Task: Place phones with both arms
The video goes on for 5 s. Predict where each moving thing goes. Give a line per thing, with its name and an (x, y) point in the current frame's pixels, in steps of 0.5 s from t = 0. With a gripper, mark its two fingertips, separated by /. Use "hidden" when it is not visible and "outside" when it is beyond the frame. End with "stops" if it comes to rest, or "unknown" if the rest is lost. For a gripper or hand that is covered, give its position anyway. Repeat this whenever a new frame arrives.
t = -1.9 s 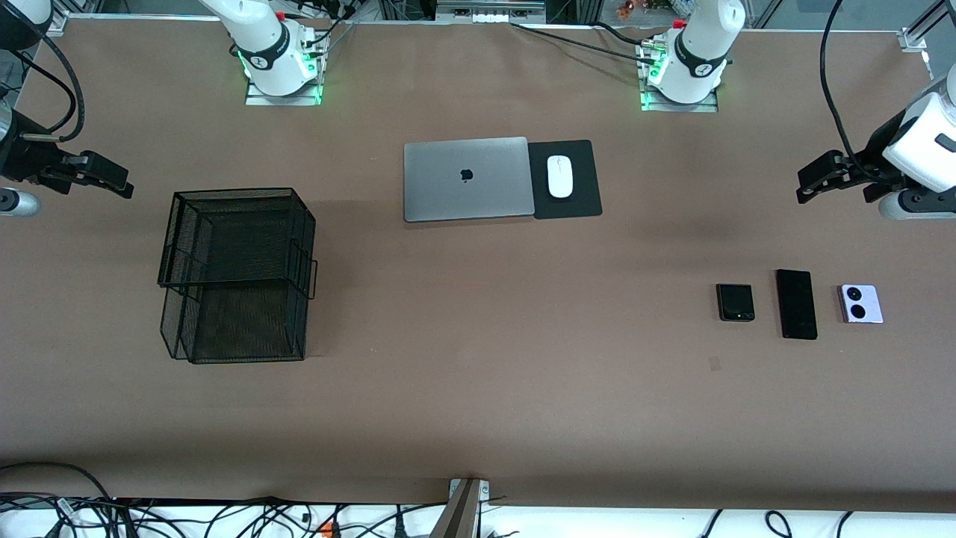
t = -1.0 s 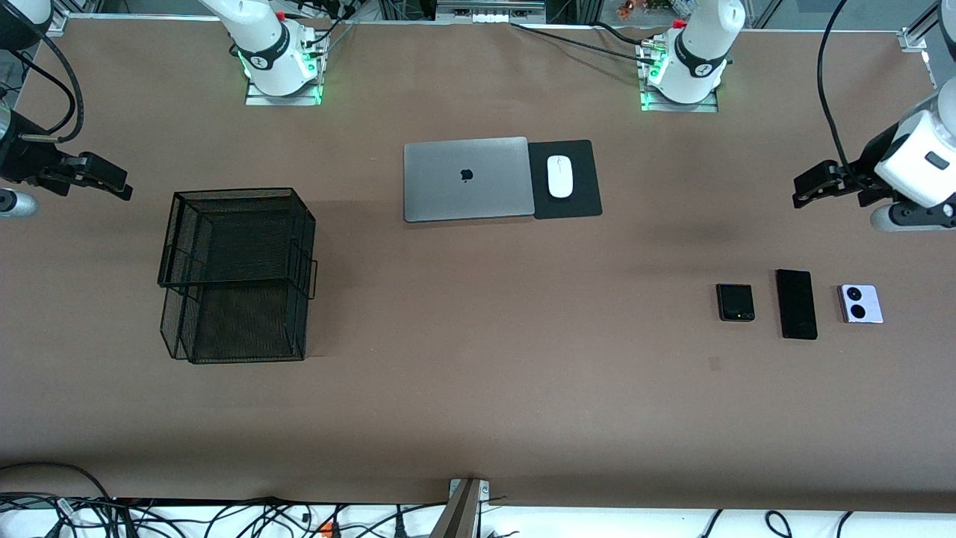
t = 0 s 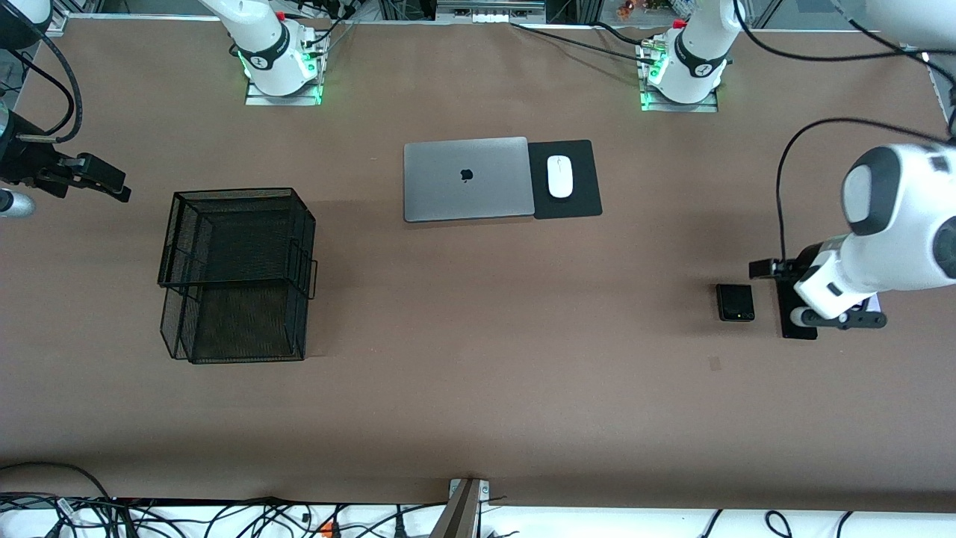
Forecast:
small black folded phone: (735, 302) (735, 302) (735, 302) (735, 302) (723, 309) (675, 314) hidden hidden hidden (514, 296) (514, 296)
robot's left gripper: (751, 275)/(798, 276) (732, 299)/(774, 301) (718, 300)/(756, 302) (716, 300)/(753, 302) (717, 302)/(749, 305) (660, 313)/(696, 319) (525, 290)/(557, 293) (496, 286)/(528, 290) (493, 293)/(533, 298) (619, 291)/(664, 290) (754, 295)/(802, 296)
robot's right gripper: (68, 193)/(125, 197) (68, 193)/(125, 197) (68, 193)/(125, 197) (68, 193)/(125, 197) (67, 193)/(125, 197) (67, 193)/(125, 197) (67, 193)/(125, 197) (68, 193)/(125, 197) (82, 196)/(139, 199) (155, 237)/(209, 236) (312, 248)/(361, 252)

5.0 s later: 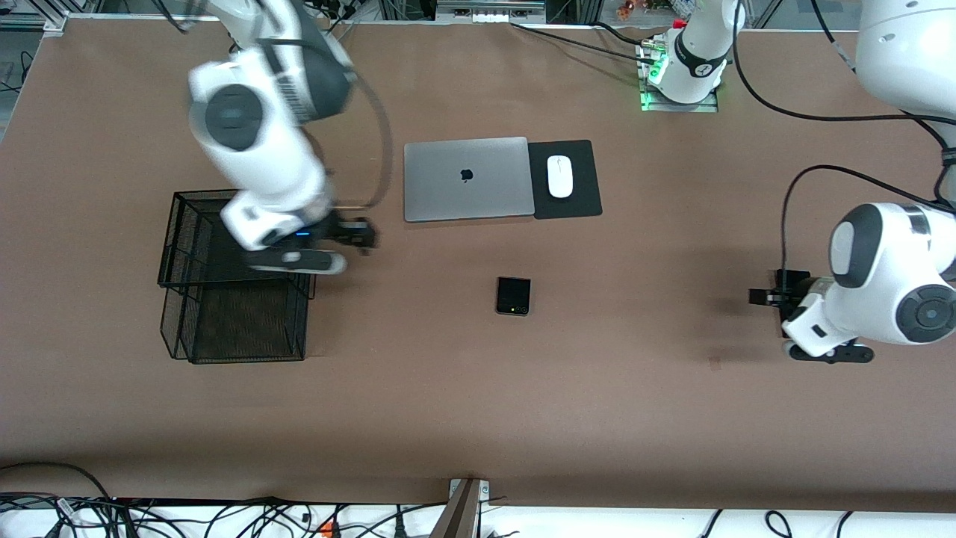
small black folded phone: (514, 296) (514, 296) (514, 296) (514, 296) (514, 296) (514, 296) (507, 296) (481, 290) (394, 285) (289, 262) (204, 231)
long black smartphone: (796, 303) (796, 303) (796, 303) (796, 303) (797, 302) (797, 304) (800, 308) (778, 306) (699, 300) (590, 292) (497, 287)
robot's left gripper: (755, 295)/(803, 296) (777, 308)/(821, 319) (774, 306)/(814, 317) (778, 304)/(818, 314) (777, 301)/(813, 310) (778, 303)/(810, 310) (778, 307)/(811, 315) (764, 306)/(799, 313) (688, 303)/(720, 306) (539, 291)/(572, 295) (479, 287)/(510, 289)
robot's right gripper: (314, 248)/(364, 252) (456, 235)/(502, 244) (486, 260)/(526, 268) (486, 282)/(526, 289) (491, 290)/(529, 296) (494, 290)/(531, 294) (495, 292)/(526, 295) (478, 278)/(514, 282) (381, 278)/(422, 278) (242, 254)/(283, 250) (183, 223)/(220, 218)

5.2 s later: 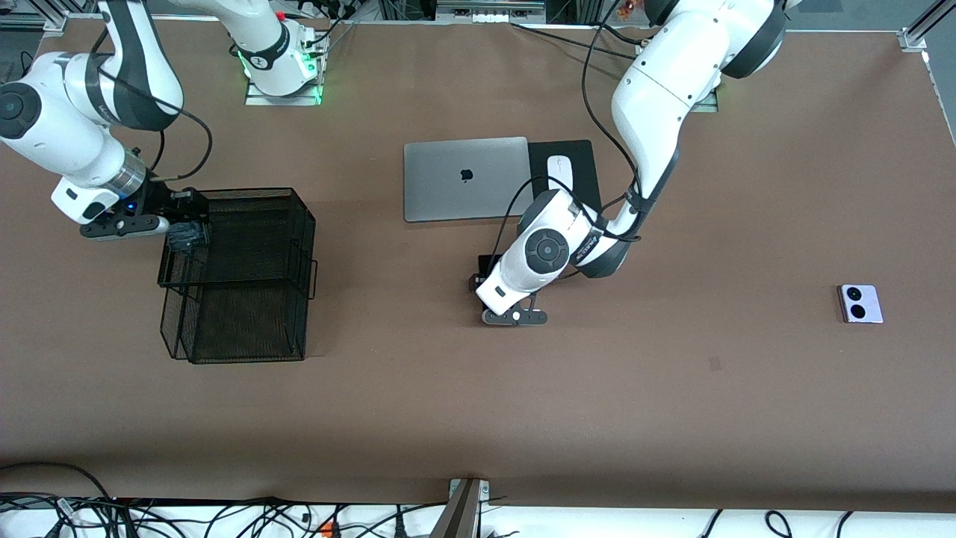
small black folded phone: (187, 235) (184, 248) (187, 251) (192, 251) (198, 250) stops
lavender folded phone: (860, 303) (860, 303) (860, 303) (860, 303) (860, 303) (860, 303) (860, 303) (860, 303) (856, 307) (839, 313) (753, 317)
robot's left gripper: (478, 288)/(510, 290) (485, 296)/(525, 297) (624, 287)/(671, 290) (777, 298)/(824, 298) (839, 306)/(883, 310) (835, 300)/(877, 305) (840, 298)/(881, 303) (841, 298)/(875, 302) (833, 299)/(868, 304) (830, 302)/(868, 312) (738, 301)/(773, 319)
robot's right gripper: (168, 224)/(204, 220) (165, 239)/(201, 237) (167, 241)/(203, 241) (177, 245)/(214, 245) (158, 241)/(204, 241) (264, 250)/(313, 257) (408, 259)/(452, 274) (466, 269)/(508, 278) (475, 284)/(516, 287) stops

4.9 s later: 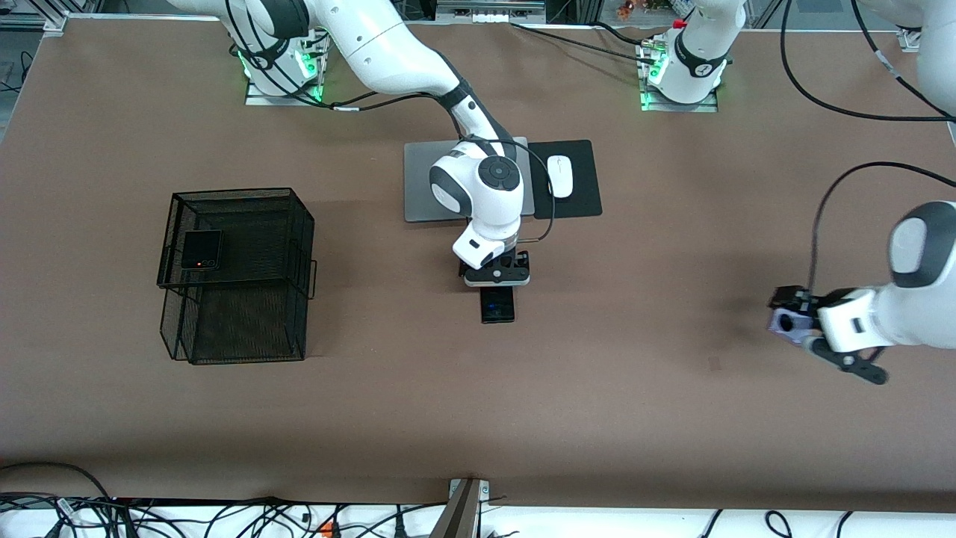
long black smartphone: (496, 288) (496, 288) (496, 288) (495, 287) (448, 277) (336, 267) (275, 241) (255, 229) (247, 234) stops
lavender folded phone: (793, 320) (646, 311) (622, 323) (605, 332) (581, 328) (521, 316) (502, 312) stops
robot's left gripper: (775, 303)/(810, 321) (629, 299)/(665, 308) (581, 321)/(613, 323) (583, 324)/(615, 326) (563, 324)/(595, 324) (495, 312)/(526, 310) (480, 307)/(517, 305) (499, 304)/(540, 299) (638, 302)/(685, 296) (757, 242)/(816, 245) (789, 199)/(851, 205)
robot's right gripper: (473, 284)/(511, 284) (473, 284)/(511, 284) (477, 285)/(508, 285) (478, 284)/(510, 284) (436, 266)/(473, 265) (308, 259)/(350, 256) (242, 231)/(280, 228) (239, 214)/(274, 212) (225, 226)/(261, 225) (229, 234)/(264, 233) (226, 235)/(269, 234)

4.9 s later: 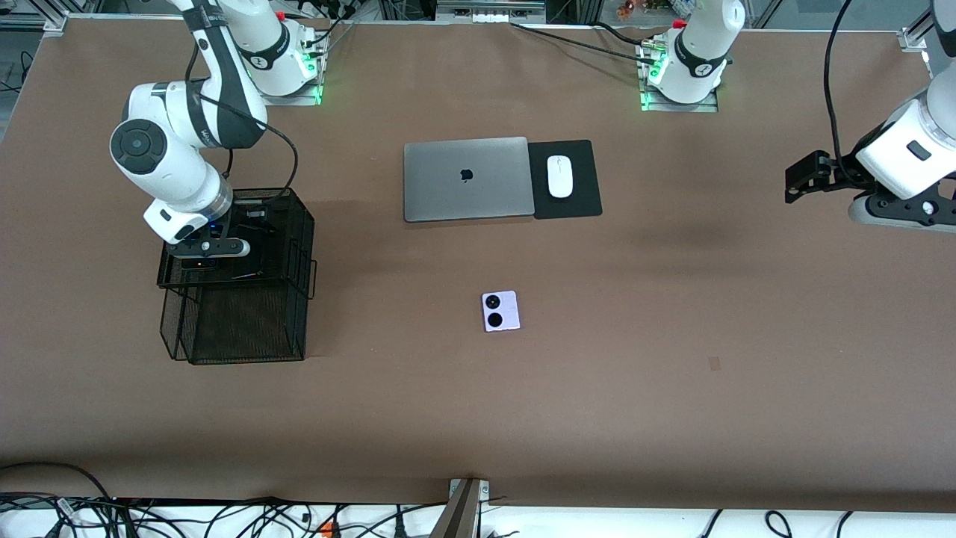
robot's right gripper: (227, 235)/(269, 234) (212, 229)/(259, 229) (299, 237)/(346, 246) (430, 254)/(470, 272) (467, 275)/(504, 291) (469, 290)/(507, 304) (475, 304)/(514, 309) (478, 310)/(518, 308) stops

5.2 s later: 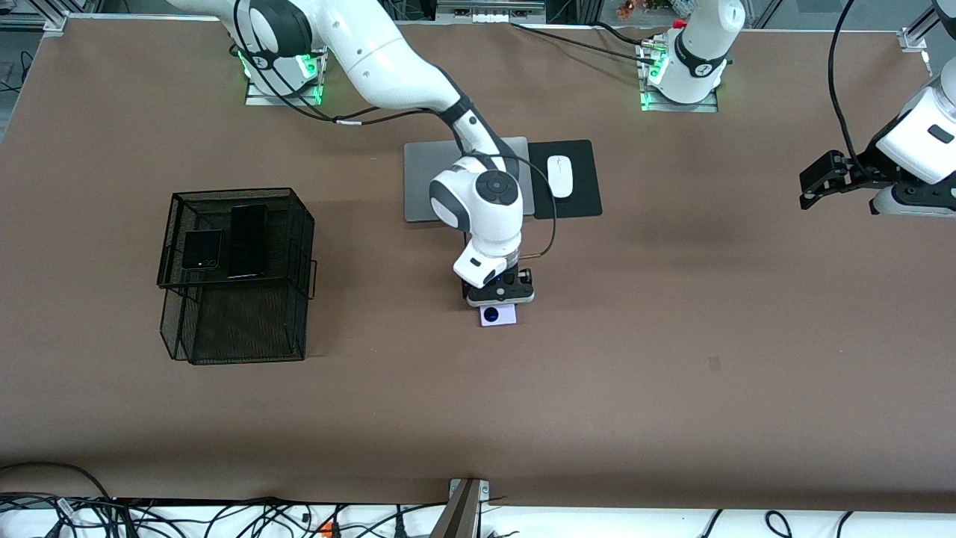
lavender folded phone: (497, 306) (427, 303) (356, 300) (280, 308) (246, 322) (240, 329) (248, 332) stops
robot's right gripper: (478, 306)/(512, 303) (459, 280)/(499, 281) (348, 296)/(392, 293) (214, 295)/(259, 285) (198, 316)/(239, 307) (225, 330)/(262, 325) (224, 331)/(265, 328) (209, 318)/(252, 314) (149, 267)/(201, 263) (117, 212)/(175, 208) (81, 186)/(138, 185)

